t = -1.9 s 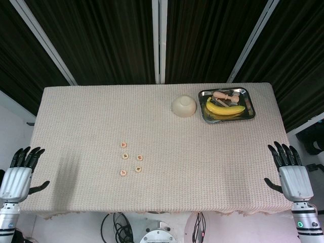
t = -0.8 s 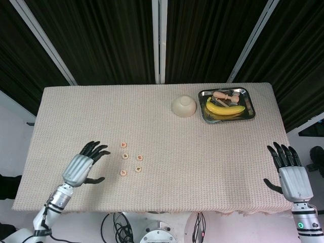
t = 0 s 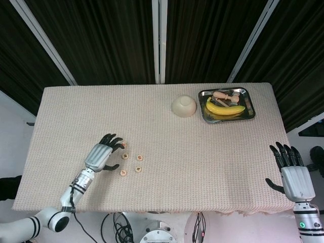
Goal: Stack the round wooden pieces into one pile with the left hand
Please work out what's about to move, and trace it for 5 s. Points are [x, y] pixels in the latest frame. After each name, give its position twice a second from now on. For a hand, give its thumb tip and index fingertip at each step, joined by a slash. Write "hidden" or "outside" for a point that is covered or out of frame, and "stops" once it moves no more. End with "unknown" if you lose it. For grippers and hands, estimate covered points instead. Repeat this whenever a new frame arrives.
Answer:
round wooden piece with dark character: [125, 156] [125, 156] [125, 156] [125, 154] [122, 149] [123, 145] [124, 145] [124, 145] [124, 145] [124, 145] hidden
left robot hand: [119, 165]/[124, 148] [122, 162]/[126, 149] [126, 161]/[128, 151] [125, 158]/[127, 150] [122, 153]/[124, 145] [123, 149]/[124, 141] [124, 148]/[125, 141] [124, 149]/[126, 140] [123, 149]/[125, 140] [129, 151]/[131, 142] [136, 155]/[139, 146]

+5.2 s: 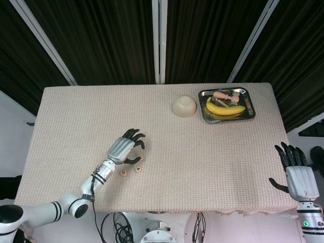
round wooden piece with red character: [140, 158] [140, 158] [140, 158] [138, 156] [133, 151] [126, 146] stops
left robot hand: [140, 158]/[144, 149] [139, 161]/[143, 153] [140, 162]/[142, 155] [139, 160]/[140, 153] [134, 155]/[136, 148] [127, 150]/[128, 143] [127, 149]/[127, 142] [125, 148]/[126, 142] [126, 149]/[128, 141] [128, 151]/[131, 142] [127, 153]/[130, 145]

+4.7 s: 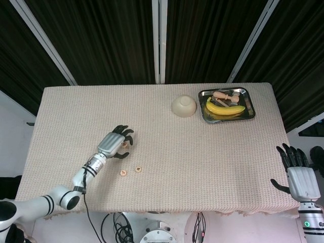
round wooden piece with dark character: [138, 169] [138, 169] [138, 169] [138, 169] [138, 169] [138, 169] [138, 169] [138, 170] [134, 163] [127, 150] [123, 145]
left robot hand: [129, 153]/[132, 145] [126, 152]/[129, 145] [125, 152]/[127, 145] [133, 156]/[136, 148] [135, 167]/[139, 156] [136, 174]/[141, 163] [137, 173]/[140, 166] [137, 173]/[139, 166] [133, 166]/[135, 159] [126, 154]/[127, 147] [121, 148]/[123, 141]

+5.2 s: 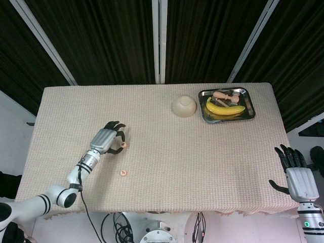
round wooden piece with red character: [123, 173] [123, 173] [123, 173] [123, 173] [123, 173] [123, 173] [123, 173] [123, 173] [123, 173] [122, 173] [111, 166]
left robot hand: [123, 148]/[124, 141] [122, 148]/[123, 140] [120, 148]/[123, 138] [116, 156]/[120, 143] [114, 170]/[116, 160] [117, 177]/[119, 168] [121, 179]/[122, 169] [124, 179]/[124, 169] [124, 177]/[123, 170] [123, 177]/[122, 170] [112, 170]/[111, 163]

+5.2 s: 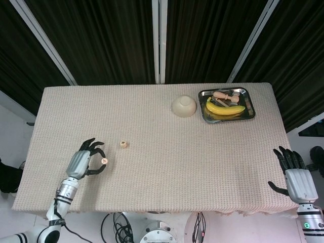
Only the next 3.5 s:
round wooden piece with red character: [104, 161] [115, 144] [121, 144] stops
left robot hand: [105, 165]/[104, 157] [115, 148]/[114, 141] [121, 148]/[121, 140] [124, 147]/[123, 140] [123, 147]/[122, 140] [123, 147]/[121, 140] [123, 147]/[122, 139] [122, 146]/[122, 137]

